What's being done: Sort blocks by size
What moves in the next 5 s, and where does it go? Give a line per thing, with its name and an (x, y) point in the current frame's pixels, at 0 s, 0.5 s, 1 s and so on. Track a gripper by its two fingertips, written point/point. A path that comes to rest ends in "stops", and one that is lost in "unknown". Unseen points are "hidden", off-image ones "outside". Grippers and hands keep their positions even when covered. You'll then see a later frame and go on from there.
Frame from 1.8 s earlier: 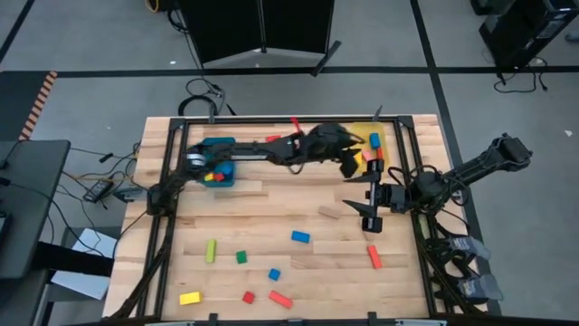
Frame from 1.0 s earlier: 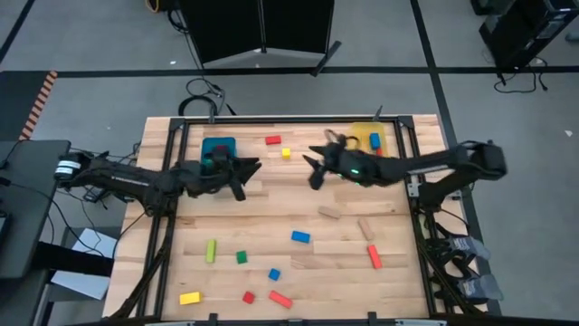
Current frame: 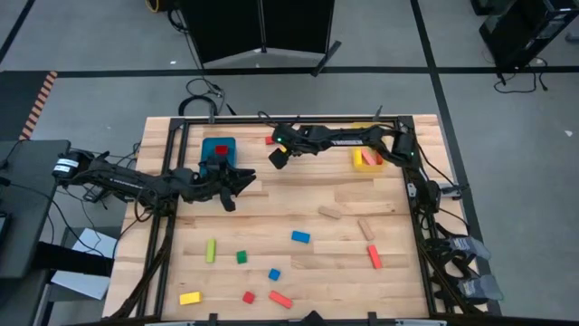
small yellow cube: (284, 150) hidden hidden hidden hidden hidden (226, 177) stops
long blue block: (300, 236) (300, 236) (300, 236) (300, 236) (300, 236) (300, 236) (300, 236) (300, 236) (308, 224) (320, 203) (332, 183)
robot's left gripper: (255, 171)/(256, 176) (255, 171)/(256, 176) (255, 171)/(256, 176) (252, 166)/(253, 171) (244, 163)/(242, 169) (245, 169)/(243, 175) (272, 186)/(274, 191) (299, 217)/(300, 231) (299, 229)/(298, 245) (302, 228)/(302, 235) (333, 178)/(336, 185)
robot's right gripper: (280, 154)/(292, 144) (285, 157)/(295, 148) (290, 152)/(295, 147) (242, 167)/(245, 161) (218, 176)/(221, 167) (229, 162)/(236, 150) (302, 169)/(307, 156) (338, 169)/(343, 153) (343, 170)/(348, 153) (347, 168)/(352, 152) (359, 167)/(363, 150)

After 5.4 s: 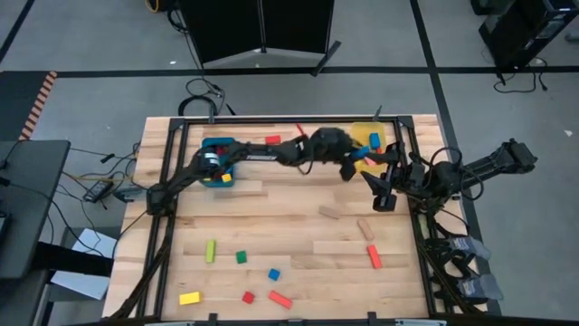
robot's left gripper: (361, 150)/(364, 156) (366, 144)/(372, 154) (363, 134)/(368, 143) (301, 156)/(302, 159) (259, 177)/(259, 180) (248, 188)/(248, 191) (243, 197)/(244, 200) (246, 210)/(248, 212) (258, 227)/(259, 230) (272, 249)/(271, 263) (276, 260)/(272, 283)
robot's right gripper: (361, 171)/(365, 153) (361, 175)/(364, 157) (361, 182)/(363, 164) (337, 187)/(341, 170) (321, 216)/(323, 201) (326, 219)/(328, 206) (324, 212)/(325, 206) (335, 161)/(339, 156) (370, 136)/(378, 132) (343, 141)/(359, 128) (339, 145)/(351, 133)

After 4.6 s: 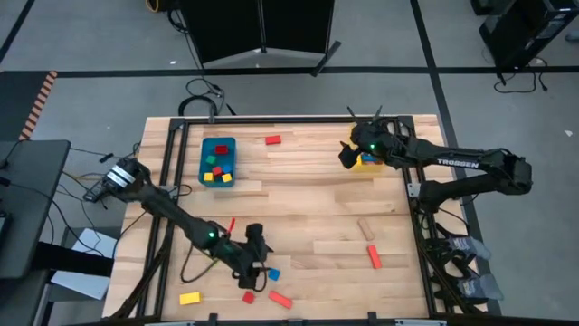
small blue cube: (274, 274) (274, 274) (274, 270) hidden hidden hidden hidden hidden (226, 170) stops
robot's left gripper: (274, 251)/(272, 268) (277, 262)/(273, 285) (281, 264)/(280, 273) (266, 207)/(270, 216) (214, 158)/(222, 161) (218, 154)/(232, 161) (244, 169)/(255, 180) (251, 185)/(259, 198) (251, 190)/(258, 204) stops
robot's right gripper: (340, 142)/(355, 129) (339, 145)/(351, 133) (338, 146)/(349, 135) (331, 157)/(340, 144) (316, 189)/(321, 173) (311, 200)/(315, 185) (326, 212)/(329, 197) (363, 219)/(370, 207) (361, 228)/(370, 216) (359, 232)/(368, 220) (357, 228)/(361, 223)

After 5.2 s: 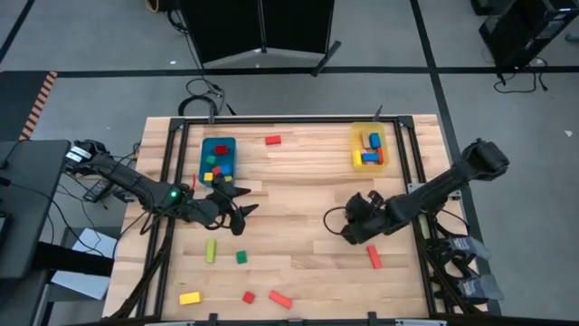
robot's left gripper: (251, 191)/(259, 205) (251, 189)/(259, 202) (256, 193)/(264, 206) (258, 218)/(263, 232) (244, 243)/(243, 258) (241, 246)/(237, 261) (243, 247)/(239, 262) (251, 250)/(248, 265) (250, 252)/(246, 267) (248, 253)/(247, 262) (235, 187)/(239, 194)
robot's right gripper: (346, 217)/(350, 213) (348, 153)/(353, 149) (360, 135)/(365, 133) (345, 132)/(360, 124) (328, 148)/(339, 137) (320, 158)/(329, 147) (319, 158)/(328, 147) (319, 158)/(328, 147) (319, 159)/(327, 148) (318, 159)/(327, 149) (306, 194)/(306, 178)

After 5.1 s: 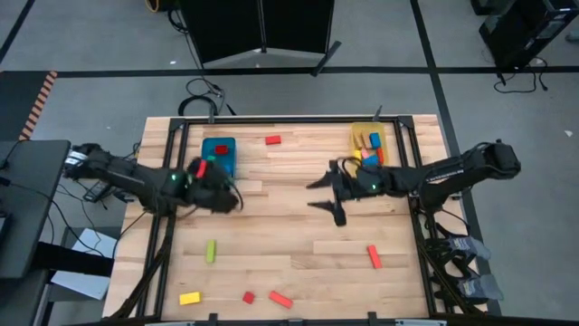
long orange-red block: (374, 256) (374, 256) (374, 256) (374, 256) (374, 256) hidden hidden hidden hidden (366, 141) (360, 139)
robot's left gripper: (227, 175)/(232, 181) (210, 152)/(222, 158) (233, 161)/(244, 172) (245, 179)/(254, 191) (248, 178)/(256, 190) (248, 178)/(256, 190) (248, 178)/(256, 190) (249, 178)/(258, 190) (250, 179)/(259, 189) (250, 179)/(259, 189) (251, 174)/(261, 184)
robot's right gripper: (307, 204)/(306, 188) (312, 223)/(311, 206) (321, 224)/(322, 209) (364, 236)/(372, 227) (368, 250)/(379, 241) (367, 255)/(379, 245) (369, 254)/(374, 249) (342, 229)/(346, 225) (360, 139)/(365, 136) (365, 131)/(375, 128) (338, 134)/(352, 125)

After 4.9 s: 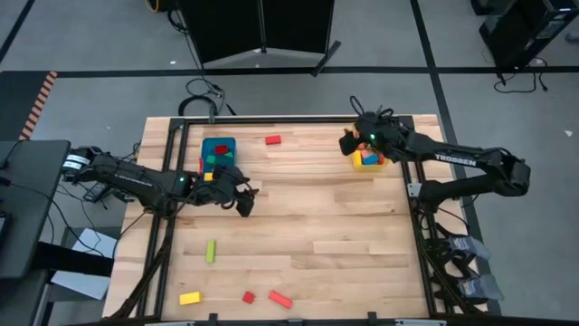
red rectangular block: (273, 139) (273, 139) (273, 139) (273, 139) (274, 140) (275, 142) (318, 138) (344, 134) (360, 137) (360, 138) (368, 152)
small red cube: (248, 297) (248, 297) (248, 297) (248, 297) (249, 300) (252, 307) stops
robot's left gripper: (250, 179)/(259, 189) (267, 144)/(276, 155) (276, 132)/(281, 143) (269, 132)/(273, 144) (269, 139)/(273, 151) (271, 142)/(273, 148) (311, 137)/(314, 143) (342, 134)/(346, 138) (361, 136)/(365, 139) (359, 138)/(364, 141) (365, 136)/(371, 142)
robot's right gripper: (344, 131)/(359, 123) (322, 159)/(331, 146) (322, 185)/(327, 169) (322, 194)/(326, 177) (322, 194)/(326, 177) (322, 194)/(326, 177) (326, 193)/(329, 175) (334, 192)/(336, 174) (334, 194)/(337, 175) stops

